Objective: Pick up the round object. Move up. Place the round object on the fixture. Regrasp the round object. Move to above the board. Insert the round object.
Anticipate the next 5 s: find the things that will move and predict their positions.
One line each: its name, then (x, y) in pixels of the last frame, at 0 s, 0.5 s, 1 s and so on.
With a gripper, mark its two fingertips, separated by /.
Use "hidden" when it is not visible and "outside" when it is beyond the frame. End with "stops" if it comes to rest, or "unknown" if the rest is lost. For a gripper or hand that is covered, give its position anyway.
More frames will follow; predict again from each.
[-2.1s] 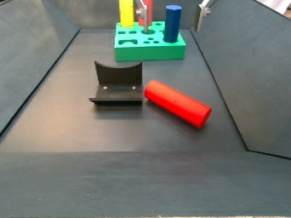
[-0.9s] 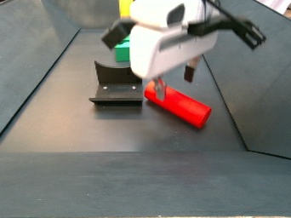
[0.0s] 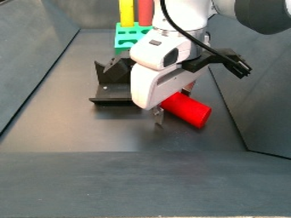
red cylinder: (178, 104) (176, 106) (177, 104) (178, 95) (181, 80) (184, 59) (180, 34) (164, 13) (148, 9) (132, 13) (119, 19)
gripper: (161, 120)/(182, 104) (168, 114)/(178, 107) (168, 111)/(178, 104) (168, 105)/(178, 97) (170, 90)/(180, 83) (172, 70)/(183, 63) (175, 46)/(188, 41) (150, 19)/(166, 17) (135, 13)/(152, 14) (123, 15)/(140, 16) (111, 21)/(128, 22)

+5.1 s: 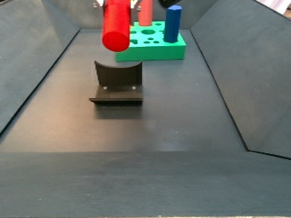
red cylinder: (117, 20) (117, 24) (118, 32) (117, 46) (117, 60) (116, 66) stops
gripper: (108, 21)/(126, 22) (108, 19)/(126, 20) (111, 34)/(127, 34) (111, 63)/(126, 62) (110, 70)/(125, 70) (101, 67)/(133, 67) (96, 44)/(131, 43) (92, 19)/(129, 17) outside outside outside

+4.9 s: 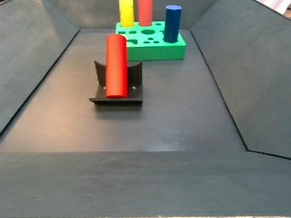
red cylinder: (116, 66) (116, 66) (116, 66) (116, 66) (116, 66) (117, 65) (118, 64) (113, 43) (112, 16) (127, 0) (148, 0)
gripper: outside outside outside outside (99, 18)/(135, 15) (102, 45)/(135, 42) (111, 52)/(125, 51) (105, 29)/(122, 28) outside outside outside

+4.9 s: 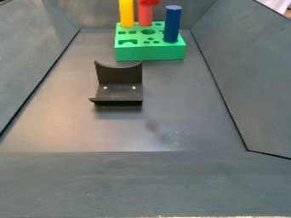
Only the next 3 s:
red cylinder: (148, 0) hidden hidden hidden (146, 1) (147, 5) (148, 12)

